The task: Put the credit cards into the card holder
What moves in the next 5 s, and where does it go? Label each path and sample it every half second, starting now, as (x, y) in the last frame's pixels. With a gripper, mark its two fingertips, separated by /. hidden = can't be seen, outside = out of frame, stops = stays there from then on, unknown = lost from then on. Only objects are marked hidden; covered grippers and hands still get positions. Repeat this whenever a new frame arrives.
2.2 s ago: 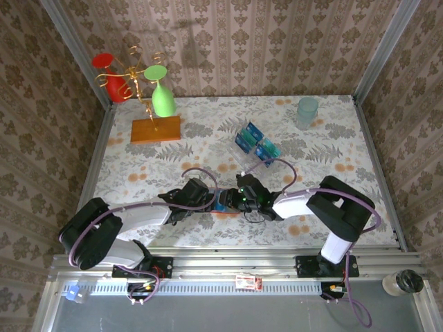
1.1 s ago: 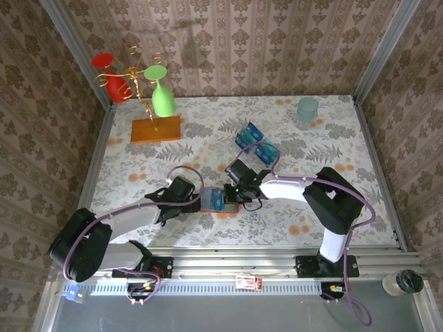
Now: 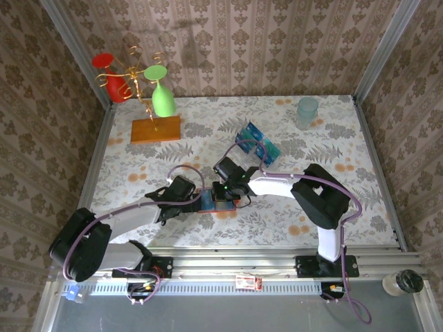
robot's left gripper: (171, 201)/(195, 200) (168, 202)/(191, 199) (167, 202)/(191, 200) (167, 202)/(191, 200) (167, 202)/(191, 200) (166, 198)/(190, 195) (173, 194)/(197, 192) (186, 196)/(210, 196) (190, 197)/(213, 197) stops
robot's right gripper: (214, 198)/(215, 198) (214, 196)/(215, 196) (215, 199)/(215, 199) (211, 201)/(211, 201) (210, 201)/(210, 201) (218, 190)/(219, 190) (226, 191)/(227, 191) (227, 191)/(228, 191) (225, 191)/(226, 191) (226, 194)/(226, 194) (221, 193)/(222, 193)

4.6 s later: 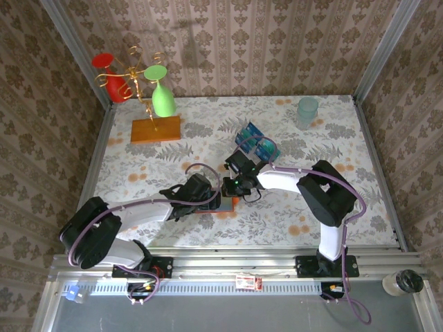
robot's left gripper: (192, 197)/(215, 197) (191, 198)/(214, 199) (191, 199)/(211, 199) (191, 199)/(210, 199) (191, 198)/(211, 199) (191, 199)/(214, 199) (192, 199)/(213, 200) (192, 199)/(208, 199) (192, 199)/(208, 199) (191, 199)/(210, 199) (175, 195)/(198, 194)
robot's right gripper: (224, 194)/(225, 194) (221, 193)/(221, 193) (221, 193)/(221, 193) (221, 186)/(226, 187) (223, 188)/(224, 188) (223, 191)/(224, 191) (219, 193)/(219, 193) (215, 190)/(221, 191) (217, 192)/(224, 193) (214, 193)/(220, 194) (203, 189)/(215, 191)

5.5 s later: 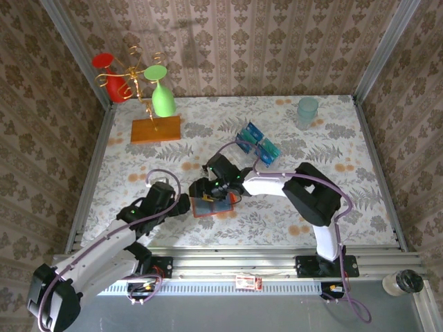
orange card holder: (213, 203) (213, 203) (215, 202) (219, 201) (222, 201) stops
robot's left gripper: (160, 204)/(184, 199) (161, 201)/(184, 196) (165, 198)/(188, 194) (170, 195)/(193, 191) (175, 196)/(197, 192) (177, 195)/(199, 191) (180, 196)/(202, 192) stops
robot's right gripper: (190, 195)/(202, 198) (192, 197)/(203, 199) (221, 186)/(234, 187) (237, 194)/(241, 194) (249, 195)/(249, 195) (252, 175)/(262, 174) (260, 149)/(269, 147) (263, 151)/(269, 149) (263, 153)/(268, 152) (263, 150)/(264, 150) (261, 150)/(261, 150)

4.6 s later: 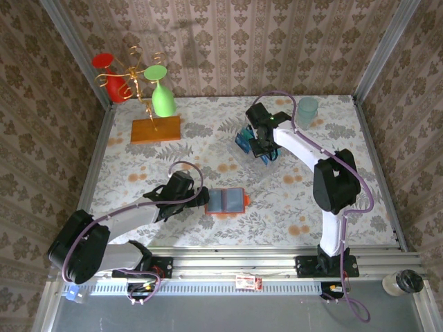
blue credit card: (261, 154) (255, 154) (241, 169) (223, 193) (220, 195) (220, 196) (219, 196) (219, 196) (225, 186) (229, 192) (228, 192)
robot's left gripper: (182, 196)/(204, 193) (182, 197)/(204, 193) (181, 197)/(204, 194) (181, 200)/(204, 199) (181, 200)/(204, 199) (183, 201)/(206, 201) stops
robot's right gripper: (262, 150)/(263, 150) (260, 147)/(260, 147) (247, 167)/(247, 167) (226, 190)/(226, 190) (224, 191)/(224, 191) (223, 192)/(223, 192) (223, 192)/(223, 192) (222, 192)/(222, 192) (229, 183)/(229, 183) (233, 188)/(233, 188) (232, 189)/(232, 189)

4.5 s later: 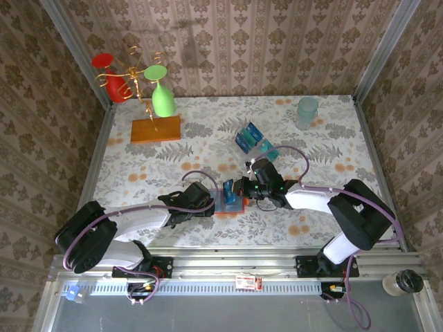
blue credit card: (229, 192) (228, 192) (227, 192) (226, 192) (226, 191) (226, 192) (226, 193) (227, 195) (226, 196) stops
robot's right gripper: (233, 188)/(233, 188) (232, 189)/(232, 189) (232, 189)/(232, 189) (232, 190)/(232, 190) (233, 189)/(233, 189) (231, 188)/(231, 188) (231, 190)/(231, 190) (233, 192)/(233, 192) (231, 194)/(231, 194) (231, 197)/(231, 197) (231, 198)/(231, 198)

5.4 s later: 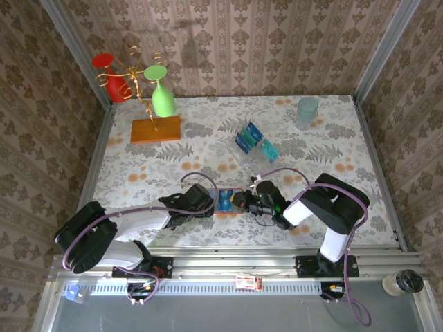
blue credit card: (225, 200) (222, 200) (219, 200) (219, 200) (219, 200) (217, 200) (216, 200) (216, 200) (215, 200) (210, 201) (210, 201)
robot's left gripper: (183, 204)/(207, 204) (183, 203)/(207, 204) (175, 200)/(199, 199) (170, 203)/(194, 201) (171, 204)/(195, 203) stops
robot's right gripper: (231, 198)/(231, 198) (227, 198)/(227, 198) (223, 191)/(229, 193) (223, 195)/(224, 195) (222, 198)/(222, 198) (218, 198)/(218, 198) (223, 192)/(223, 192) (225, 194)/(225, 194) (224, 199)/(224, 199) (218, 199)/(218, 199) (219, 199)/(219, 199)

